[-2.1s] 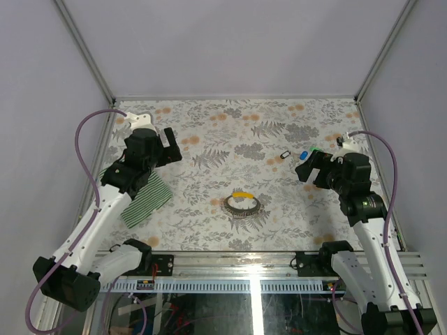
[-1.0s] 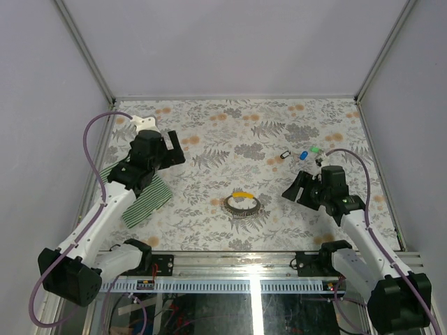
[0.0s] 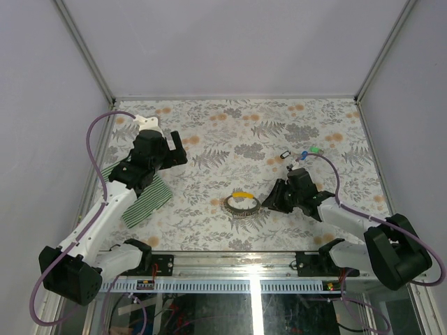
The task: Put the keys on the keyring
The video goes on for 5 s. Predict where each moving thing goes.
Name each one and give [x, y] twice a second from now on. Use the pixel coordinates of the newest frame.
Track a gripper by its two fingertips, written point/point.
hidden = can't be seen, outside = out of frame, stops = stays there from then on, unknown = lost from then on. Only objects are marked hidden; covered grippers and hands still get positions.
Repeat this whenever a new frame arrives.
robot's left gripper: [160, 157]/[185, 152] [160, 157]/[185, 152] [161, 158]/[185, 153] [161, 157]/[186, 152] [174, 156]/[197, 154] [215, 166]/[232, 180] [239, 185]/[252, 205] [247, 188]/[256, 203] [250, 193]/[255, 203] [253, 194]/[256, 201] [253, 195]/[256, 200]
robot's right gripper: [263, 204]/[269, 207] [261, 204]/[266, 206] [262, 205]/[263, 205] [261, 202]/[261, 202] [258, 195]/[258, 195] [258, 189]/[258, 189] stops

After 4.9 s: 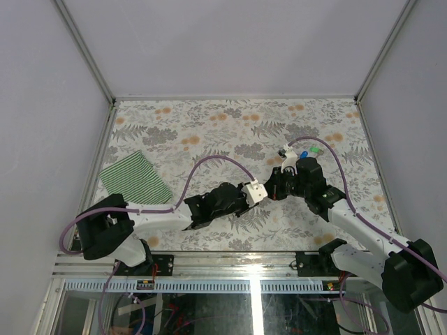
robot's left gripper: [253, 195]/[256, 200] [254, 195]/[256, 200] [256, 195]/[256, 196] [257, 193]/[258, 193] [254, 184]/[254, 185] [248, 175]/[248, 176] [247, 177]/[247, 177] [247, 179]/[248, 179] [252, 185]/[252, 186] stops
robot's right gripper: [258, 191]/[258, 191] [258, 191]/[258, 191] [258, 191]/[258, 191] [259, 188]/[260, 188] [265, 173]/[276, 169] [266, 165]/[276, 161] [264, 155]/[273, 153] [259, 169]/[265, 166] [258, 173]/[262, 170] [255, 179]/[257, 177] [253, 182]/[254, 181]

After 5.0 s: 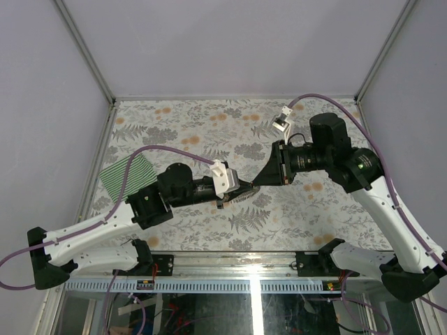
large metal keyring with yellow sleeve: [242, 192] [242, 191] [247, 188] [255, 182] [253, 177] [255, 178] [254, 175] [259, 176] [257, 181] [253, 183] [253, 186]
robot's left gripper: [254, 187]/[254, 187] [254, 186]/[254, 186] [250, 179]/[252, 182] [249, 173]/[252, 179] [245, 164]/[252, 178] [249, 166]/[255, 175] [253, 165]/[257, 171] [244, 150]/[257, 167] [246, 163]/[250, 177] [253, 171]/[255, 179] [255, 172]/[256, 177]
robot's right gripper: [253, 182]/[254, 182] [253, 183]/[253, 183] [254, 177]/[254, 177] [257, 167]/[257, 167] [257, 162]/[257, 162] [259, 155]/[259, 155] [256, 150]/[256, 150] [265, 154]/[265, 154] [262, 159]/[262, 159] [258, 163]/[258, 163] [258, 169]/[258, 169]

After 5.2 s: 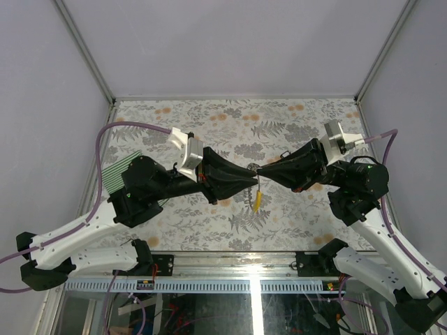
large metal keyring with yellow sleeve: [254, 188] [255, 193] [258, 232] [245, 237] [237, 237] [237, 237] [237, 237] [237, 237] [237, 238] [238, 236] [237, 227]
robot's left gripper: [257, 172]/[258, 177] [260, 174]/[260, 174] [261, 173]/[261, 173] [249, 182]/[250, 185] [228, 180]/[236, 188] [214, 199]/[224, 203] [196, 184]/[207, 186] [194, 185]/[205, 187] [194, 186]/[205, 188] [194, 186]/[205, 188] [207, 183]/[215, 189]
robot's right gripper: [258, 169]/[258, 169] [259, 171]/[259, 171] [263, 175]/[263, 165] [268, 177]/[270, 169] [269, 184]/[275, 180] [256, 216]/[263, 212] [233, 250]/[239, 246] [230, 251]/[237, 248] [233, 254]/[238, 251] [236, 255]/[236, 255] [236, 227]/[236, 227]

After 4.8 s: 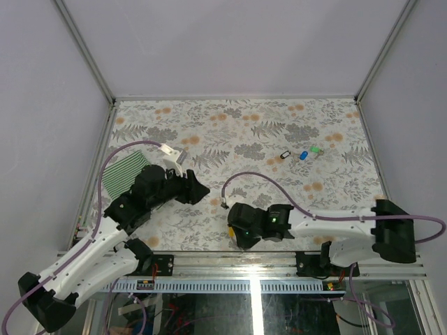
large metal keyring with yellow sleeve: [240, 233] [230, 214] [226, 206] [222, 198] [220, 193] [218, 193] [216, 194] [216, 192] [215, 189] [211, 187] [210, 190]
robot's left gripper: [200, 186]/[210, 190] [217, 169]/[223, 181] [223, 171]/[225, 189] [228, 176]/[229, 193] [233, 183]/[233, 192] [232, 186]/[232, 189] [232, 186]/[232, 187] [232, 181]/[232, 182] [230, 178]/[230, 179] [226, 179]/[226, 180] [224, 187]/[224, 188]
robot's right gripper: [239, 243]/[239, 243] [237, 204]/[237, 204] [235, 192]/[235, 192] [228, 183]/[228, 183] [227, 182]/[227, 182] [227, 180]/[227, 180] [225, 184]/[230, 176] [240, 175]/[249, 168] [227, 161]/[237, 157] [227, 160]/[232, 157] [220, 172]/[223, 170]

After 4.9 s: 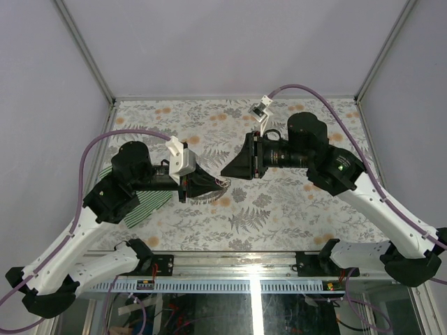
large metal keyring with yellow sleeve: [210, 190] [210, 191] [210, 191] [210, 191] [210, 189] [212, 178] [210, 174] [212, 174] [219, 171] [231, 165] [234, 163]
robot's left gripper: [224, 186]/[224, 187] [224, 187]/[224, 189] [224, 187]/[224, 189] [224, 187]/[224, 189] [225, 183]/[225, 184] [228, 164]/[228, 165] [226, 160]/[227, 160] [227, 160]/[228, 162] [226, 162]/[229, 167] [227, 166]/[228, 167] [231, 164]/[232, 165]
robot's right gripper: [221, 172]/[224, 170] [218, 174]/[220, 172] [219, 175]/[220, 174] [220, 179]/[220, 178] [222, 176]/[222, 176] [228, 158]/[228, 158] [225, 151]/[225, 151] [225, 150]/[225, 150] [228, 146]/[228, 146] [231, 143]/[231, 143] [231, 139]/[231, 139]

